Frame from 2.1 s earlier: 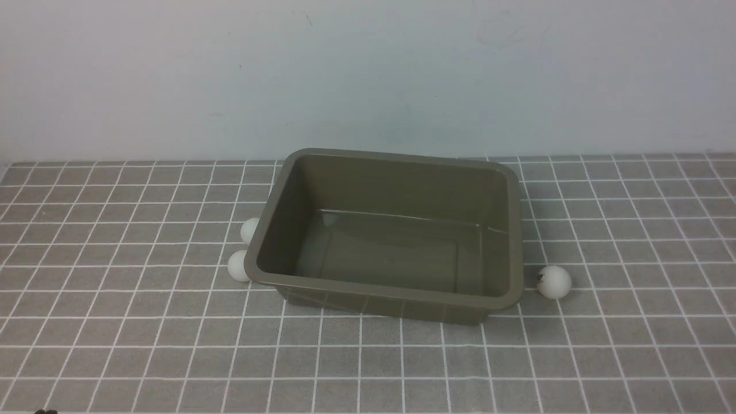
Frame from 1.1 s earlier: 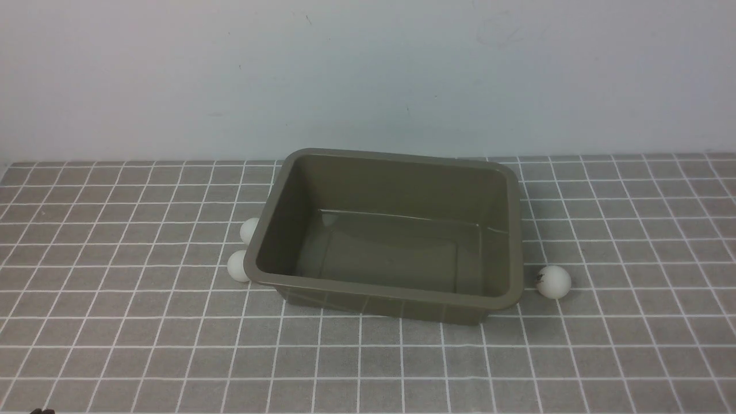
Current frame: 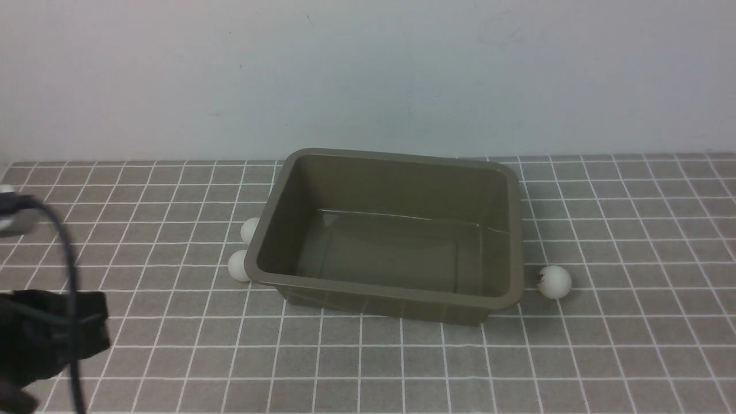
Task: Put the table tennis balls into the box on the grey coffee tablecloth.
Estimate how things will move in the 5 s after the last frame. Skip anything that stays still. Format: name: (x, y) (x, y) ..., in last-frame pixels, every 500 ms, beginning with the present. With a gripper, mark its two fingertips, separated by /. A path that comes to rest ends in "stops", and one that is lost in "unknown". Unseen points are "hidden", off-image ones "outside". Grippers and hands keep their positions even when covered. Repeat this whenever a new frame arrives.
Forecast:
olive plastic box: (385, 235) (385, 235) (393, 235) (410, 237) (404, 237) stops
white table tennis ball: (554, 282) (554, 282) (555, 282) (557, 281) (562, 262) (536, 241) (466, 237) (396, 234) (336, 225) (326, 222) (327, 218)
white table tennis ball: (243, 266) (243, 266) (243, 266) (243, 266) (243, 266) (240, 266) (235, 268) (229, 270) hidden (321, 223) (375, 262)
robot's left gripper: (92, 305)/(92, 305) (177, 286)/(177, 286) (239, 257)/(239, 257) (250, 246)/(250, 246) (151, 218)/(151, 218) (167, 240)/(175, 241) (213, 255)/(253, 266) (229, 262)/(253, 269) (227, 163)/(255, 169) (294, 197)/(333, 210) (201, 194)/(225, 194)
robot's right gripper: outside (682, 260)/(687, 260) (595, 248)/(621, 244) (550, 280)/(590, 275) (541, 277)/(572, 276) (520, 179)/(550, 181) (451, 199)/(499, 192) (489, 108)/(534, 99) (663, 46)/(683, 40) outside outside

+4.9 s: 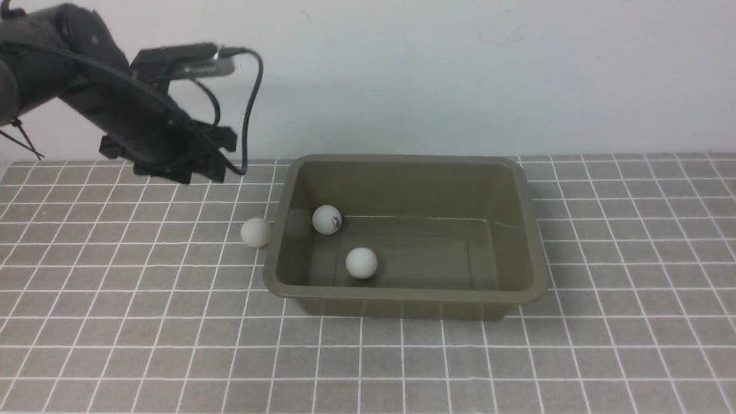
white table tennis ball: (361, 262) (412, 260) (455, 258) (481, 253) stops
white table tennis ball: (254, 232) (254, 232) (245, 231) hidden (376, 240) (396, 240) (422, 240) (432, 243) (434, 246) (432, 249) (429, 251)
robot's left gripper: (196, 174)/(224, 174) (228, 220)/(266, 220) (235, 235)/(258, 237) (304, 174)/(326, 179) (340, 191)/(383, 200) (275, 74)/(275, 74) (116, 199)/(116, 199) outside outside outside outside

